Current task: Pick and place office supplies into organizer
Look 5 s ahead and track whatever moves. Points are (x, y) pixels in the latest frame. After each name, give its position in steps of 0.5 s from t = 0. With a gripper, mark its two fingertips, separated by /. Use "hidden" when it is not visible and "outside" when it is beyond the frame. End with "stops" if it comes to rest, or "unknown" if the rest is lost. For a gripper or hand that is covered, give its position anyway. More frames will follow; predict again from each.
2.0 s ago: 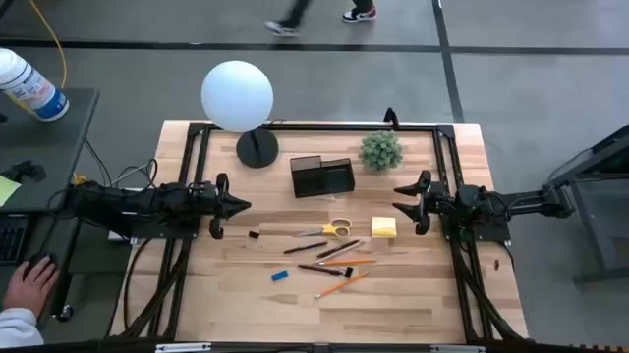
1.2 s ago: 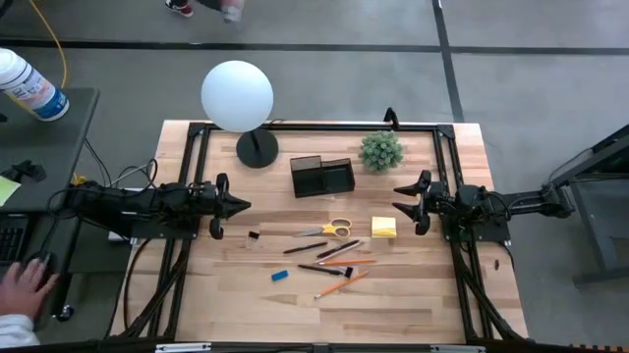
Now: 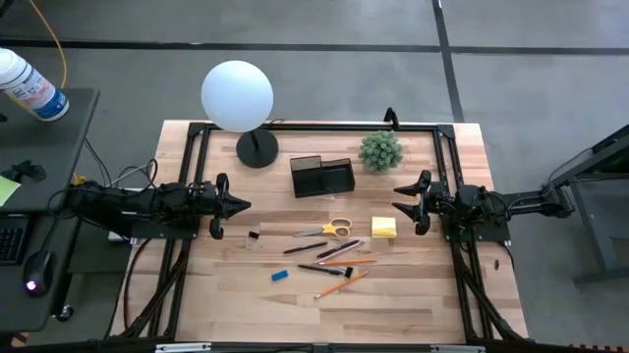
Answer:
robot's left gripper: (251, 205)/(251, 206) (251, 205)/(251, 206) (251, 205)/(251, 205) (251, 200)/(251, 200) (250, 195)/(250, 195) (249, 201)/(249, 201) (248, 196)/(248, 197) (271, 195)/(271, 196) (280, 210)/(280, 210) stops
robot's right gripper: (392, 204)/(393, 191) (392, 204)/(393, 191) (392, 204)/(393, 191) (395, 198)/(395, 186) (405, 172)/(405, 166) (402, 162)/(405, 155) (372, 157)/(377, 151) (348, 179)/(350, 171) (347, 199)/(347, 196) (374, 227)/(374, 220) (381, 238)/(379, 223)

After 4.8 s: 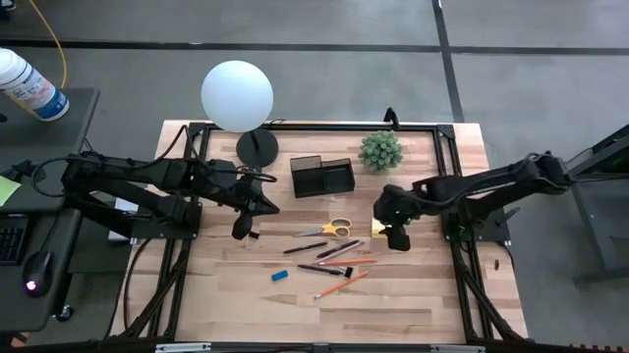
robot's right gripper: (379, 234)/(378, 221) (381, 240)/(379, 226) (382, 243)/(380, 229) (381, 236)/(381, 235) (358, 204)/(358, 203) (343, 178)/(343, 177) (337, 177)/(337, 177) (335, 174)/(334, 172) stops

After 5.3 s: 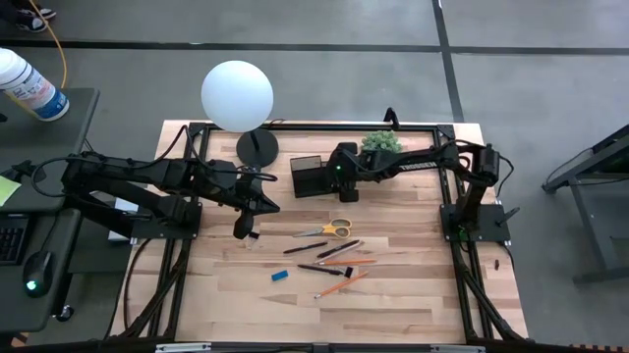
robot's left gripper: (280, 210)/(280, 210) (280, 210)/(280, 210) (280, 210)/(280, 210) (271, 220)/(271, 221) (266, 226)/(266, 227) (263, 249)/(263, 249) (258, 267)/(258, 267) (269, 278)/(269, 278) (271, 277)/(271, 279) (274, 269)/(277, 280) (278, 265)/(282, 279)
robot's right gripper: (336, 177)/(336, 169) (335, 179)/(335, 169) (336, 178)/(334, 167) (337, 193)/(336, 181) (358, 233)/(356, 225) (373, 256)/(372, 249) (366, 258)/(368, 251) (374, 265)/(373, 257) (364, 262)/(365, 254) (353, 256)/(355, 248) (352, 256)/(353, 248)

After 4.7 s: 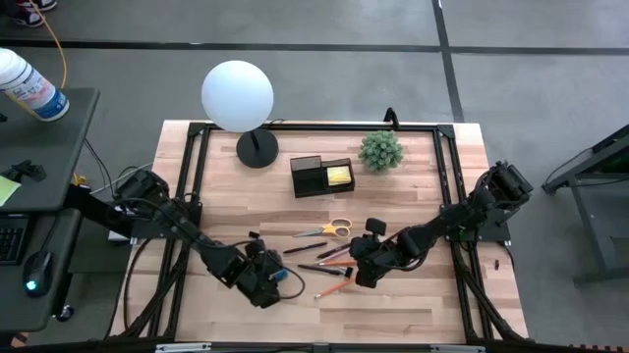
blue eraser: (279, 276) (279, 276) (279, 276) (280, 276) (280, 277) (281, 277) hidden hidden hidden hidden (310, 184)
robot's left gripper: (278, 267)/(281, 279) (277, 265)/(281, 277) (278, 271)/(281, 282) (277, 272)/(280, 283) (277, 273)/(279, 280) (277, 274)/(278, 279) (281, 272)/(282, 277) (290, 245)/(291, 249) (303, 196)/(304, 200) (308, 179)/(308, 183) (306, 183)/(306, 187)

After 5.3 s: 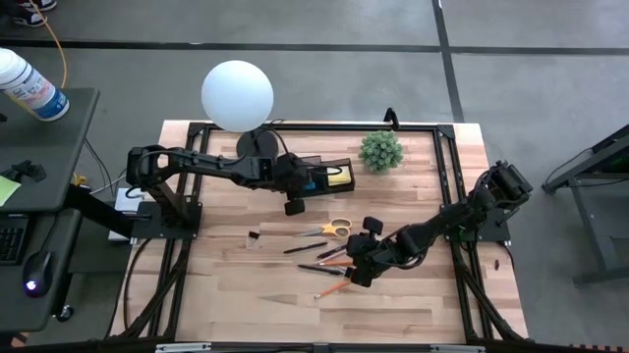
robot's left gripper: (304, 184)/(305, 188) (306, 185)/(307, 189) (307, 187)/(307, 191) (303, 182)/(306, 192) (287, 190)/(292, 198) (271, 230)/(276, 235) (253, 244)/(257, 247) (247, 244)/(254, 248) (243, 241)/(248, 243) (246, 234)/(251, 236) (248, 236)/(253, 239)

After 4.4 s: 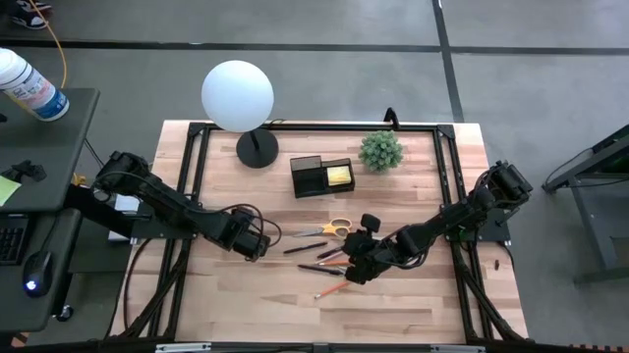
robot's left gripper: (245, 236)/(250, 238) (248, 236)/(253, 238) (246, 237)/(251, 240) (246, 238)/(251, 241) (247, 239)/(251, 241) (250, 240)/(251, 241) (268, 235)/(268, 236) (300, 197)/(300, 197) (303, 195)/(303, 195) (309, 183)/(309, 183) (309, 179)/(310, 179)

